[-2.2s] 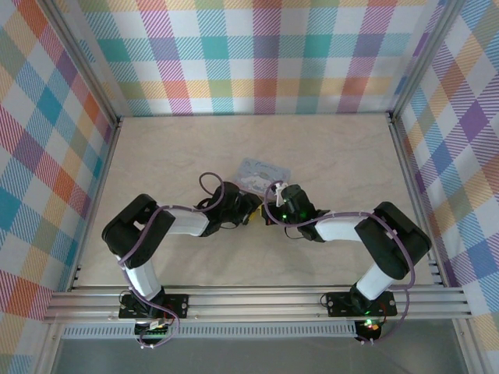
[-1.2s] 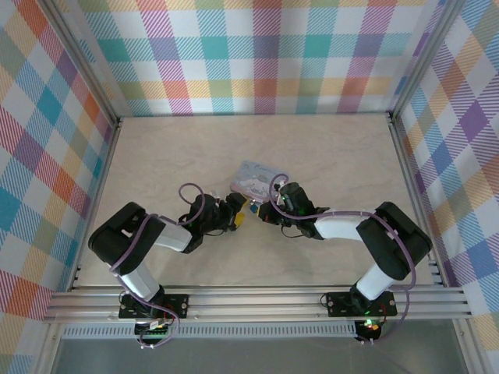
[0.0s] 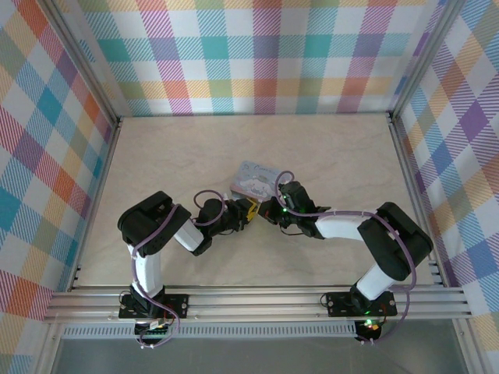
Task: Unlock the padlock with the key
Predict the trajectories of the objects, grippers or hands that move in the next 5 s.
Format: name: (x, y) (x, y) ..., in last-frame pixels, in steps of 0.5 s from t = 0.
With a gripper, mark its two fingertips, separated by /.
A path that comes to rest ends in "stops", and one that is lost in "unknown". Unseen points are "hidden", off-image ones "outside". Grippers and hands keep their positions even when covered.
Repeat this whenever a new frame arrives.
robot's right gripper: (258, 211)/(258, 211) (258, 209)/(261, 211) (266, 202)/(275, 206) (274, 194)/(293, 192) (285, 196)/(310, 187) (282, 204)/(305, 188) (275, 218)/(290, 193) (266, 222)/(273, 200) (264, 224)/(268, 209) (262, 220)/(265, 210) (261, 217)/(263, 210)

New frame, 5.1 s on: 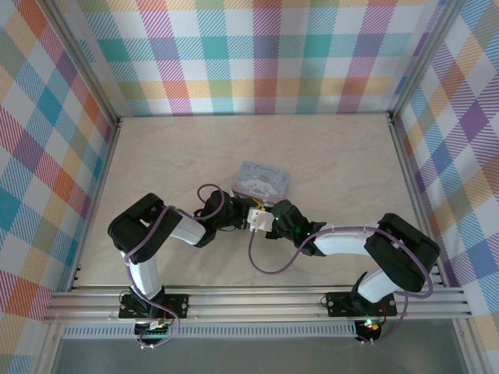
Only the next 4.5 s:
robot's right gripper: (261, 216)/(263, 211) (261, 212)/(261, 212) (261, 211)/(261, 211) (266, 210)/(270, 200) (262, 214)/(266, 204) (263, 214)/(265, 207) (262, 213)/(264, 210) stops

